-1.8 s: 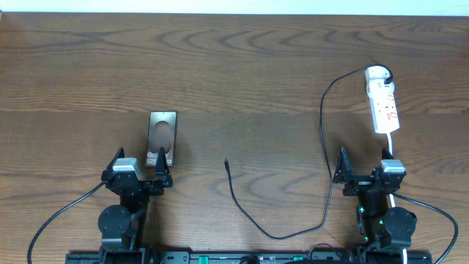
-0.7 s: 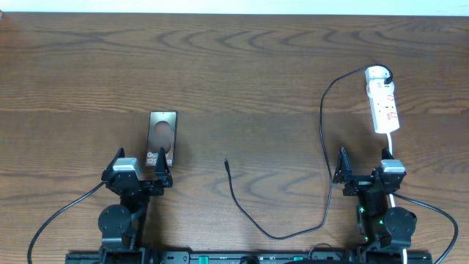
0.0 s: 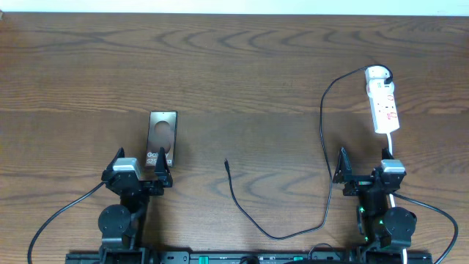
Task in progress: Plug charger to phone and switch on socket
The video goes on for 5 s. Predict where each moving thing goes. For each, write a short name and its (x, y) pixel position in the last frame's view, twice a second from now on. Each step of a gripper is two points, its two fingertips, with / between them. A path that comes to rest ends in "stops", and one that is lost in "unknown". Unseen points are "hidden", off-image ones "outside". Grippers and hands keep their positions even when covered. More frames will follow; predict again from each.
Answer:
robot's left gripper: (127, 150)/(163, 150) (127, 150)/(163, 150) (127, 150)/(163, 150) (127, 150)/(163, 150) (127, 150)/(163, 150) (127, 150)/(163, 150) (126, 150)/(163, 150) (126, 150)/(163, 150) (112, 139)/(155, 142) (109, 117)/(153, 119) (119, 100)/(159, 100)

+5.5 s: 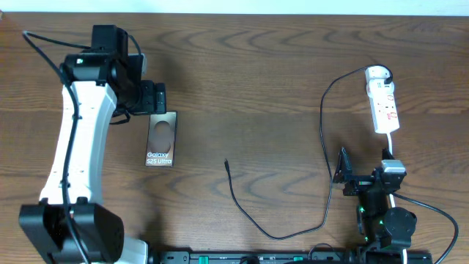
robot's left gripper: (128, 108)/(164, 106) (128, 104)/(163, 102) (131, 110)/(164, 109) (138, 125)/(169, 124) (140, 131)/(171, 129) (144, 138)/(175, 137) stops

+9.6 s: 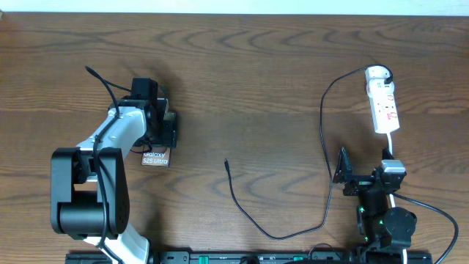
Galaxy S25 Ultra phone: (159, 139) (159, 139) (159, 139) (159, 139) (159, 141) (154, 121) (169, 112) (176, 107) (180, 103) (176, 110) (168, 125)
robot's left gripper: (149, 140)/(173, 141) (149, 140)/(173, 141) (149, 140)/(173, 141) (149, 140)/(173, 141) (149, 140)/(173, 141) (144, 123)/(169, 124) (157, 119)/(180, 110) (188, 113)/(188, 85) (184, 113)/(176, 81) (184, 113)/(175, 81) (159, 139)/(160, 110)

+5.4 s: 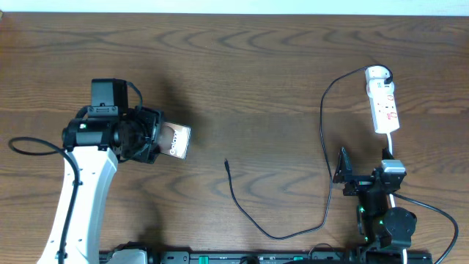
Galaxy S25 Ultra phone: (161, 136) (160, 138) (160, 140) (160, 140) (160, 140) (161, 140) (172, 143) (185, 143) (191, 143) (193, 144) (195, 145)
robot's left gripper: (157, 147)/(163, 120) (156, 150)/(163, 123) (156, 151)/(163, 123) (156, 151)/(163, 123) (156, 151)/(163, 123) (158, 151)/(162, 123) (172, 155)/(174, 127) (185, 159)/(188, 132) (195, 155)/(197, 128) (198, 158)/(200, 131) (198, 158)/(201, 131)
robot's right gripper: (343, 149)/(382, 150) (344, 149)/(384, 150) (344, 144)/(386, 141) (331, 131)/(368, 121) (280, 111)/(288, 108) (227, 133)/(238, 134) (205, 149)/(223, 144) (202, 148)/(220, 145) (198, 141)/(219, 144) (190, 146)/(209, 146) (196, 145)/(206, 145)

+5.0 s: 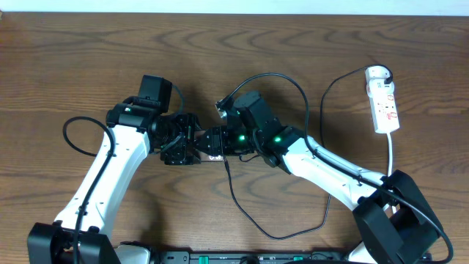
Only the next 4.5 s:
Galaxy S25 Ultra phone: (195, 145) (195, 145) (195, 146) (196, 146) (213, 135) (235, 103) (237, 83) (234, 70) (231, 56) (215, 60)
robot's left gripper: (198, 158)/(201, 131) (198, 158)/(201, 131) (198, 158)/(201, 131) (198, 158)/(201, 131) (198, 155)/(200, 129) (199, 120)/(210, 92) (205, 93)/(218, 74) (196, 73)/(201, 51) (195, 59)/(194, 33) (194, 61)/(194, 35)
robot's right gripper: (196, 145)/(206, 145) (199, 145)/(203, 145) (200, 145)/(201, 145) (201, 145)/(201, 145) (218, 131)/(218, 131) (243, 101)/(243, 102) (243, 80)/(243, 81) (248, 53)/(248, 54) (242, 51)/(242, 52) (221, 61)/(221, 61)

